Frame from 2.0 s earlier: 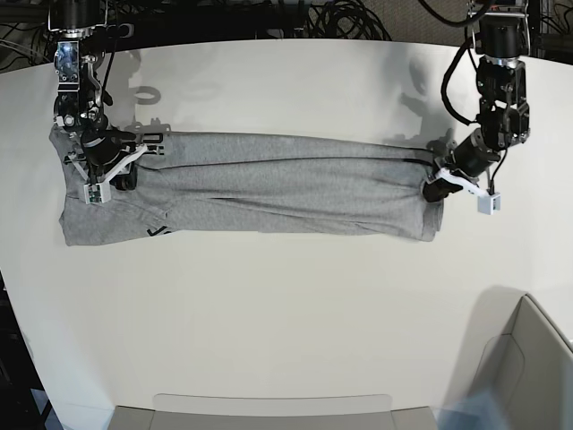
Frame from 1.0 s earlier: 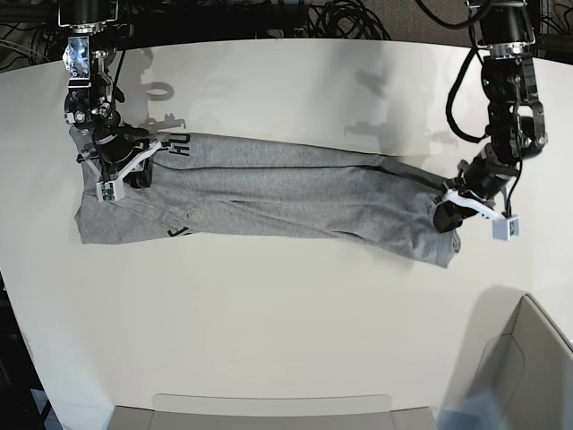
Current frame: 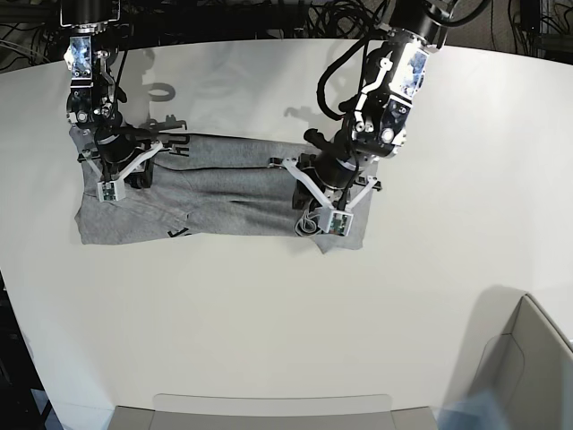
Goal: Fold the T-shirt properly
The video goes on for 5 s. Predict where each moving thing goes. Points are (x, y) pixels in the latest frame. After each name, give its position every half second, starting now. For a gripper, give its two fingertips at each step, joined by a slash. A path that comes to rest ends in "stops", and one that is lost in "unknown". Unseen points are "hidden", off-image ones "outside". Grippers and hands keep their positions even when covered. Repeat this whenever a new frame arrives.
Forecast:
grey T-shirt: (219, 190) (215, 190) (213, 190) (211, 190) (211, 189) (209, 188) (209, 188) (209, 188) (211, 189) (208, 190) (189, 192)
robot's left gripper: (294, 198)/(290, 196) (267, 189)/(262, 188) (254, 192)/(244, 188) (270, 212)/(266, 211) (285, 188)/(285, 188) (291, 186)/(291, 186) (291, 186)/(291, 186) (291, 186)/(291, 186) (291, 186)/(290, 186) (290, 186)/(289, 186) (302, 197)/(301, 197)
robot's right gripper: (144, 182)/(138, 182) (148, 182)/(142, 183) (148, 182)/(142, 182) (148, 182)/(142, 182) (141, 209)/(129, 209) (43, 206)/(39, 199) (64, 203)/(60, 194) (93, 194)/(87, 185) (121, 198)/(115, 190) (120, 195)/(118, 194) (88, 201)/(87, 199)

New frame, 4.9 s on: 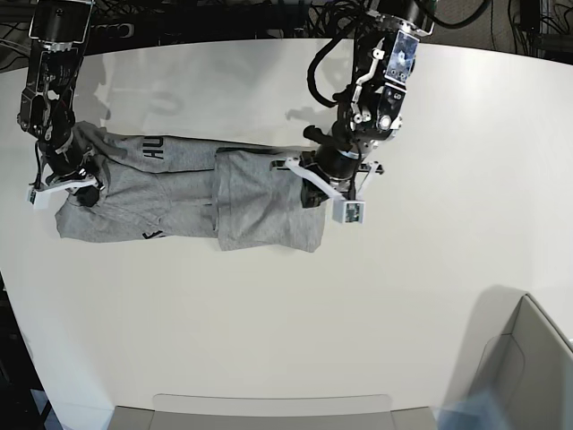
grey T-shirt: (188, 192) (192, 193) (185, 191) (178, 189) (177, 189) (178, 189) (187, 191) (199, 194) (197, 199) (192, 204) (200, 208)
robot's left gripper: (291, 198)/(291, 198) (326, 189)/(326, 189) (326, 185)/(326, 185) (326, 182)/(326, 182) (326, 180)/(325, 180) (326, 177)/(325, 177) (321, 182)/(321, 182) (315, 180)/(314, 179) stops
robot's right gripper: (90, 202)/(88, 201) (96, 218)/(94, 217) (77, 202)/(75, 201) (71, 195)/(58, 183) (43, 178)/(31, 166) (66, 188)/(57, 176) (88, 193)/(81, 182) (112, 199)/(104, 190) (114, 202)/(112, 201) (81, 225)/(79, 223) (132, 231)/(128, 230)

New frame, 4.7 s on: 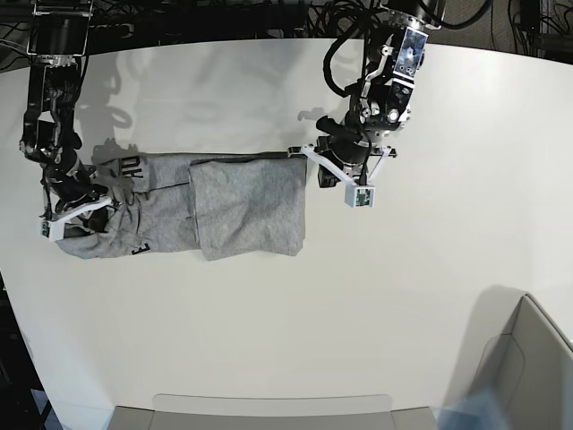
grey T-shirt: (190, 206) (207, 208) (224, 211) (236, 211) (238, 209) (245, 206) (256, 205) (265, 204) stops
robot's left gripper: (311, 177)/(311, 177) (313, 176)/(313, 176) (314, 175)/(313, 174) (314, 172)/(313, 172) (314, 171)/(313, 171) (304, 175)/(303, 175) (350, 185)/(349, 185) (364, 190)/(363, 190) stops
robot's right gripper: (94, 228)/(91, 226) (161, 239)/(157, 239) (221, 250)/(216, 251) (250, 232)/(246, 234) (283, 213)/(264, 227) (252, 241)/(252, 241) (178, 222)/(178, 222) (278, 175)/(277, 176) (309, 221)/(309, 221) (266, 234)/(266, 235) (310, 300)/(309, 300)

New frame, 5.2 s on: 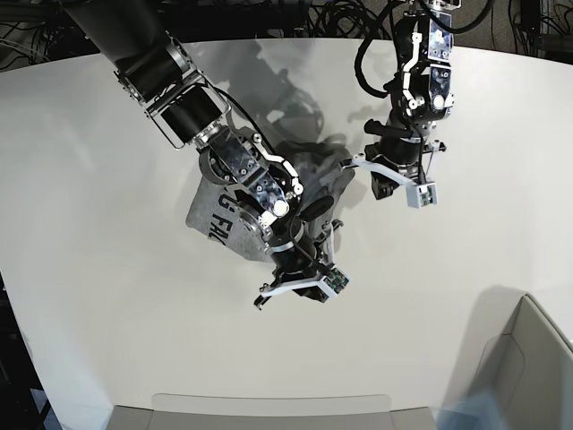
grey T-shirt: (267, 203) (267, 204) (267, 201) (278, 190) (285, 190) (291, 197) (296, 204) (297, 206) (318, 209) (405, 216) (430, 218)
robot's left gripper: (363, 189)/(363, 189) (293, 197)/(292, 197) (298, 181)/(298, 181) (331, 234)/(331, 234) (284, 178)/(283, 178) (310, 194)/(310, 194) (330, 256)/(330, 256) (275, 216)/(274, 216) (332, 203)/(331, 203) (419, 215)/(419, 215) (417, 267)/(417, 267)
robot's right gripper: (313, 302)/(313, 302) (230, 250)/(230, 251) (213, 213)/(212, 213) (221, 197)/(220, 197) (199, 234)/(199, 234) (246, 176)/(246, 177) (179, 235)/(178, 235) (135, 212)/(135, 212) (133, 203)/(133, 203) (135, 205)/(135, 206) (140, 225)/(140, 225)

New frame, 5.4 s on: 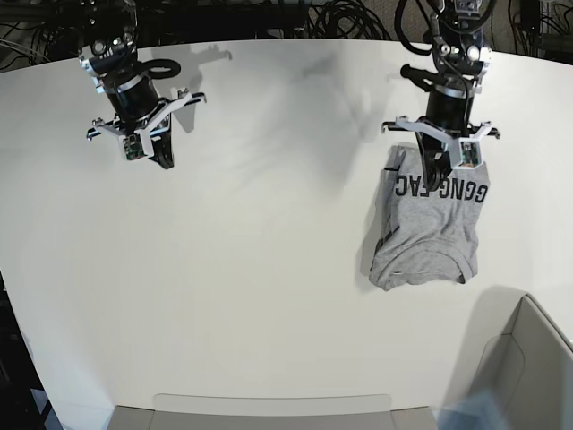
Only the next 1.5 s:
robot's left gripper: (415, 180)/(415, 180) (445, 58)/(445, 58) outside outside
robot's right gripper: (162, 170)/(162, 170) (141, 54)/(141, 54) outside outside

